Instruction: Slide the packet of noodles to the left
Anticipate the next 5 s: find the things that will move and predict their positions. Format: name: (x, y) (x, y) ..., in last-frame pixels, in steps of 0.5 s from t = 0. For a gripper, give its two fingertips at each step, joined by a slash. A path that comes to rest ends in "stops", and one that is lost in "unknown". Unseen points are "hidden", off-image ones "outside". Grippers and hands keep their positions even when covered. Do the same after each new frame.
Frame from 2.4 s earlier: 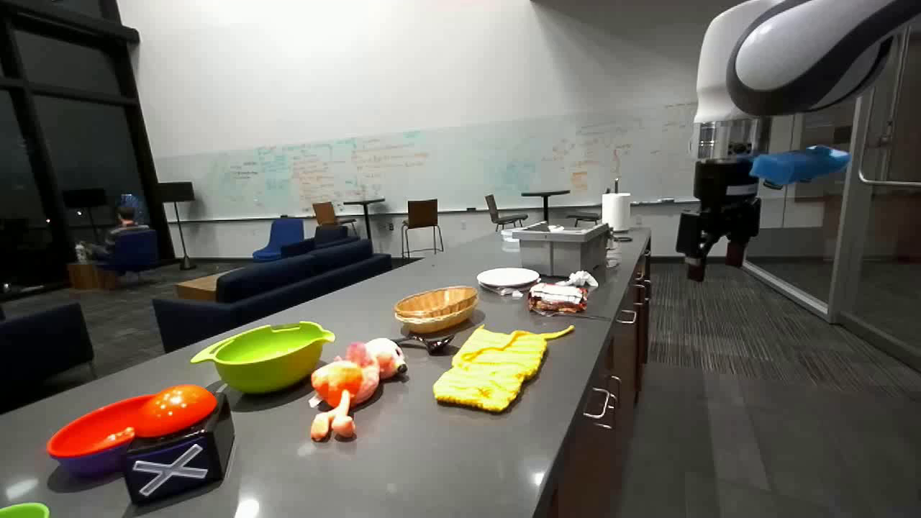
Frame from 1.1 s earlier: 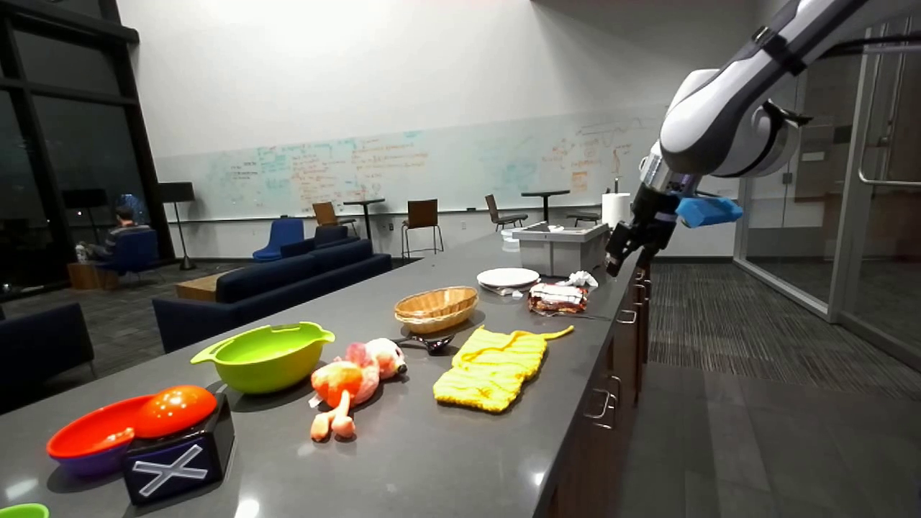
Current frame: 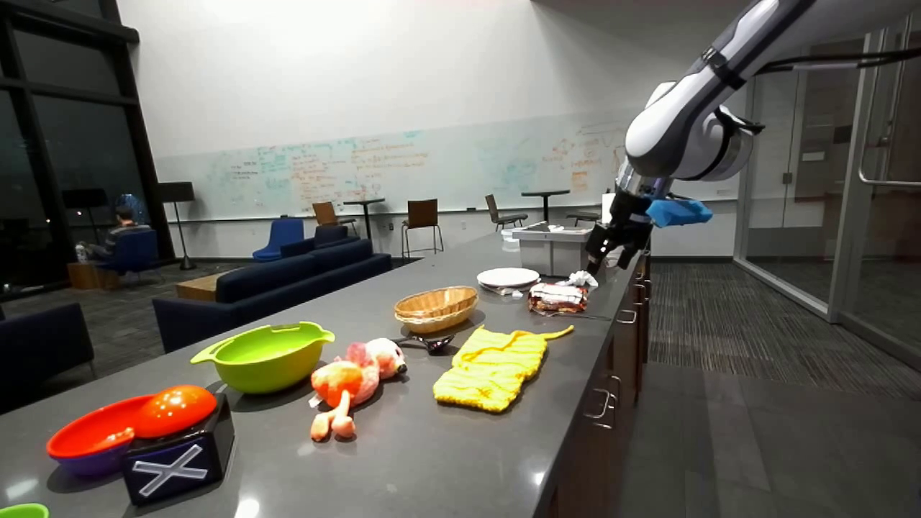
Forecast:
gripper: (620, 270)/(593, 275) (610, 280)/(586, 285) (604, 284)/(583, 292) (603, 286)/(586, 294) (600, 288)/(584, 295) (598, 291)/(584, 299) (593, 295)/(584, 306) (590, 307)/(583, 317) (589, 312)/(581, 321) stops

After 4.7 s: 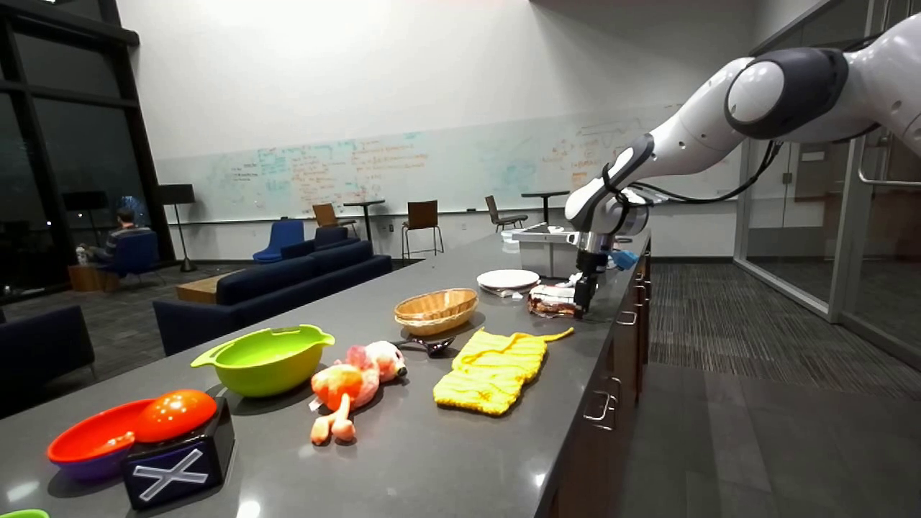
gripper: (584, 312)/(579, 318) (586, 310)/(580, 317) (589, 313)/(583, 320) (586, 313)/(580, 321) (585, 313)/(579, 321) (583, 312)/(573, 317) (578, 305)/(565, 311) (572, 308)/(564, 311) (568, 309)/(567, 309) (562, 309)/(562, 309) (546, 309)/(546, 309)

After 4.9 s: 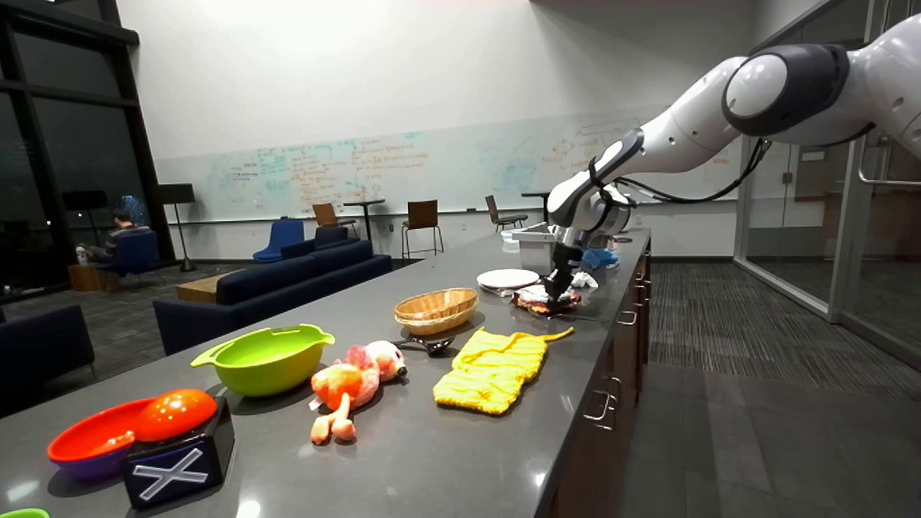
noodle packet: (545, 299) (537, 303) (529, 307) (519, 312) stops
gripper: (551, 308)/(551, 308) (536, 311)/(536, 311) (526, 317)/(526, 317) (518, 324)/(518, 324) (516, 324)/(516, 324) (519, 320)/(518, 324) (522, 311)/(519, 319) (523, 300)/(520, 310) (547, 273)/(540, 284) (586, 270)/(576, 281) (606, 269)/(595, 279)

